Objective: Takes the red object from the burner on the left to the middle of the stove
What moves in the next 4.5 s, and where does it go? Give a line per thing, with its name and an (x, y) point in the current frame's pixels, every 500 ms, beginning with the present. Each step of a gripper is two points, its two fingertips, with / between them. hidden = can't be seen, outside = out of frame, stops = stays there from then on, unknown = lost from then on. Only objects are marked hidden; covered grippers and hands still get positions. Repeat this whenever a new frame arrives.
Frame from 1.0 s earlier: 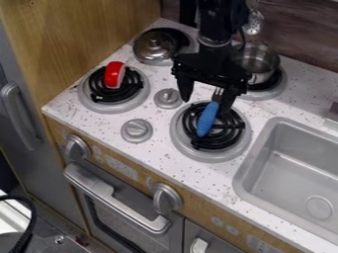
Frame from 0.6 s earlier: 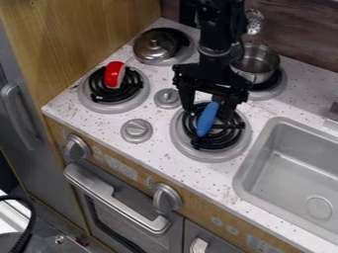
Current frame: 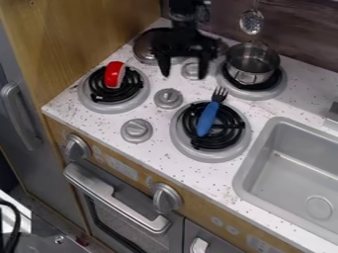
red and white toy sushi: (115, 74) (115, 74) (115, 74) (115, 74) (110, 75) (112, 76) (134, 77) (160, 68) (163, 74) (164, 76)
black robot gripper: (165, 76)/(202, 79) (127, 54)/(163, 51) (111, 60)/(146, 57) (96, 65)/(128, 63) (94, 76)/(122, 73) (101, 80)/(123, 79) (124, 79)/(145, 80) (151, 70)/(171, 73) (154, 77)/(173, 79) (152, 86)/(181, 90)

